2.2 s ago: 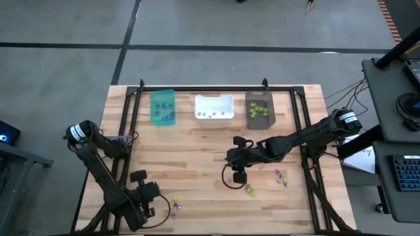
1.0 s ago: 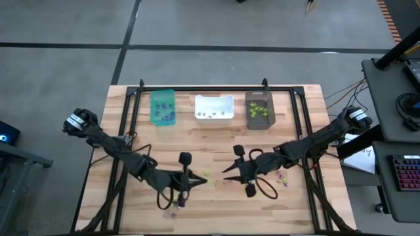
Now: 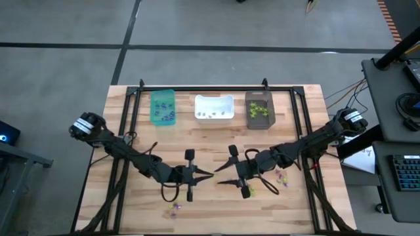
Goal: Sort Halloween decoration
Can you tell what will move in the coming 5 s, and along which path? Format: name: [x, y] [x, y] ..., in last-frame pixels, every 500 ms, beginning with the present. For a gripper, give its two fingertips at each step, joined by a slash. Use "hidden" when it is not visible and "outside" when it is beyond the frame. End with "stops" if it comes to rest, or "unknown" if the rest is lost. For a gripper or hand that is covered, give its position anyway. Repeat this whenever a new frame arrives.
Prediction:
green toy spider: [215, 176] [217, 178] [217, 178] [220, 155] hidden hidden hidden hidden hidden hidden hidden
robot's left gripper: [214, 176]/[214, 176] [217, 178]/[217, 178] [217, 177]/[217, 178] [214, 167]/[215, 177] [213, 166]/[215, 176] [213, 166]/[214, 177] [213, 166]/[214, 177] [189, 169]/[191, 178] [159, 179]/[161, 189] [159, 184]/[161, 193] [159, 185]/[161, 192]
robot's right gripper: [218, 182]/[215, 172] [217, 180]/[216, 174] [217, 177]/[217, 177] [220, 154]/[220, 154] [257, 111]/[257, 111] [258, 112]/[260, 111] [255, 110]/[258, 109] [249, 117]/[252, 115] [245, 125]/[247, 123] stops

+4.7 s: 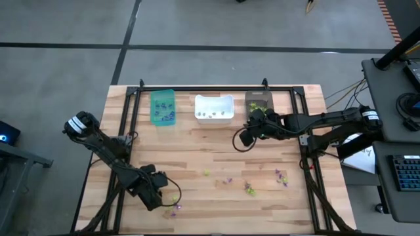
gray toy spider: [166, 210] [166, 210] [166, 210] hidden hidden hidden hidden hidden hidden [206, 104] [206, 104]
robot's left gripper: [159, 184]/[161, 193] [159, 185]/[160, 191] [158, 188]/[159, 189] [169, 187]/[169, 188] [189, 166]/[189, 166] [205, 129]/[205, 130] [205, 103]/[205, 104] [203, 108]/[204, 109] [203, 107]/[205, 111] [209, 116]/[211, 121] [212, 153]/[211, 158]
robot's right gripper: [244, 125]/[246, 123] [244, 125]/[246, 123] [244, 125]/[246, 123] [244, 128]/[246, 125] [243, 134]/[245, 132] [245, 151]/[247, 148] [242, 153]/[243, 150] [242, 153]/[243, 150] [241, 153]/[242, 150] stops

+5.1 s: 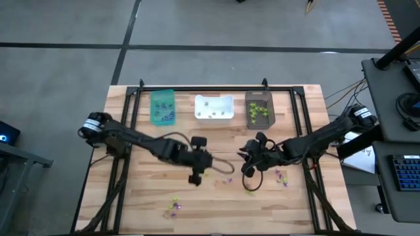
robot's left gripper: [210, 159]/[209, 165] [205, 174]/[204, 180] [202, 176]/[201, 182] [201, 175]/[200, 181] [201, 175]/[201, 181] [201, 175]/[201, 181] [201, 175]/[201, 181] [201, 175]/[201, 181] [201, 175]/[201, 181] [200, 175]/[199, 181] [184, 163]/[185, 169]
robot's right gripper: [238, 153]/[239, 151] [231, 163]/[232, 159] [225, 172]/[225, 169] [222, 181]/[222, 178] [223, 180]/[223, 177] [222, 180]/[222, 176] [223, 182]/[223, 181] [224, 184]/[224, 178] [225, 183]/[224, 180] [221, 180]/[221, 180] [205, 156]/[205, 156]

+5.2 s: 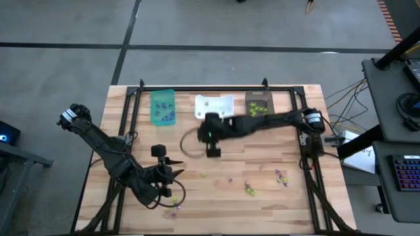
robot's left gripper: [183, 162]/[184, 168] [182, 163]/[183, 169] [182, 163]/[184, 169] [183, 163]/[184, 169] [183, 162]/[184, 168] [183, 163]/[184, 169] [183, 162]/[185, 168] [184, 161]/[185, 167] [184, 161]/[185, 167] [184, 161]/[185, 167] [183, 173]/[183, 179]
robot's right gripper: [203, 137]/[203, 137] [220, 145]/[220, 144] [227, 149]/[227, 147] [225, 149]/[223, 143] [224, 148]/[223, 145] [224, 147]/[223, 146] [214, 136]/[214, 135] [206, 102]/[206, 101] [207, 102]/[208, 100] [206, 104]/[208, 99] [208, 117]/[209, 112]

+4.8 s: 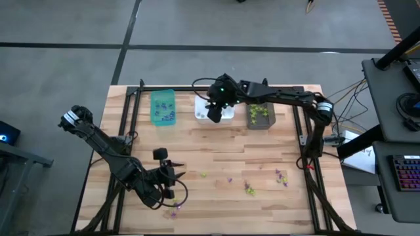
green toy spider: [175, 199] [175, 199] hidden hidden hidden hidden [176, 191] [176, 191] [176, 191] [180, 188] [185, 184]
robot's left gripper: [184, 165]/[185, 171] [181, 181]/[181, 187] [179, 190]/[179, 193] [175, 199]/[175, 199] [176, 190]/[176, 190] [178, 186]/[178, 186] [174, 189]/[174, 189] [174, 186]/[173, 192] [176, 187]/[175, 193] [175, 190]/[175, 191] [180, 188]/[180, 188]
robot's right gripper: [206, 107]/[208, 103] [213, 137]/[213, 132] [222, 162]/[222, 158] [223, 167]/[222, 165] [223, 167]/[223, 165] [221, 167]/[220, 165] [219, 168]/[219, 166] [219, 168]/[219, 165] [220, 168]/[219, 166] stops

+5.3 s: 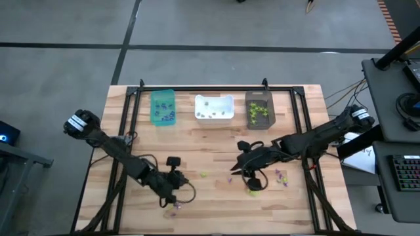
green toy spider: [188, 182] [218, 144] [244, 120] [250, 116] stops
robot's left gripper: [188, 181]/[188, 181] [216, 145]/[216, 146] [242, 116]/[242, 116] [254, 114]/[254, 114] [252, 113]/[253, 115] [248, 109]/[250, 113] [229, 113]/[229, 115] [209, 134]/[209, 136] [207, 137]/[208, 139] stops
robot's right gripper: [232, 174]/[231, 171] [247, 177]/[246, 175] [248, 178]/[247, 176] [251, 184]/[249, 182] [250, 185]/[249, 182] [250, 184]/[249, 182] [245, 174]/[245, 172] [242, 167]/[243, 166] [237, 179]/[237, 177] [233, 182]/[231, 178] [233, 182]/[230, 176]

